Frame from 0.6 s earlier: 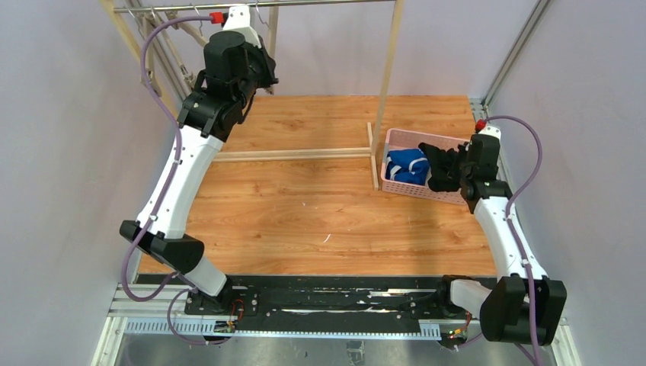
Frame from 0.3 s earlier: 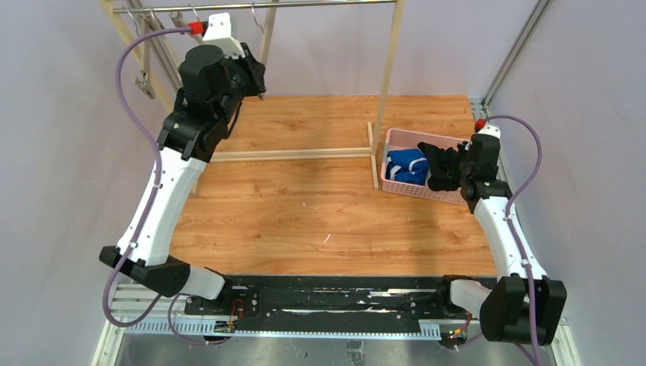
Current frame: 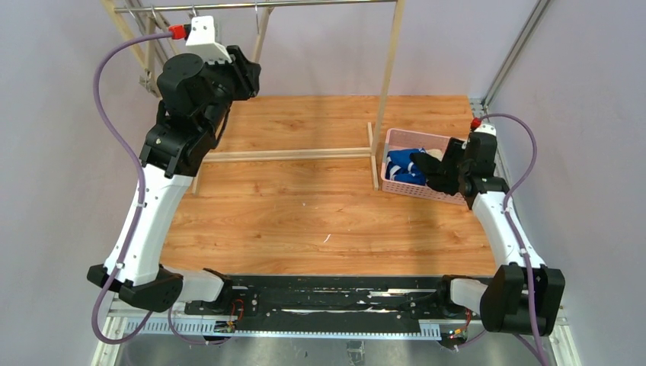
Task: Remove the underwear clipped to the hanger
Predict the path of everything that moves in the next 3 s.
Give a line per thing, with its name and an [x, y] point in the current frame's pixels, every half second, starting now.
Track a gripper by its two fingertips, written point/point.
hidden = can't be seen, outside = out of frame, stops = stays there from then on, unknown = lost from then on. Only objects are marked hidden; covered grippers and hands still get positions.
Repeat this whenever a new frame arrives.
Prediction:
left gripper: [259, 69]/[254, 93] [258, 72]/[252, 98] [251, 97]/[242, 125] [242, 130]/[227, 161] [234, 163]/[220, 194] [228, 191]/[217, 220] [222, 200]/[216, 226]
right gripper: [445, 155]/[449, 170] [438, 149]/[445, 163] [447, 161]/[450, 176] [453, 173]/[451, 189] [452, 169]/[453, 184] [455, 167]/[458, 181] [469, 186]/[466, 204]

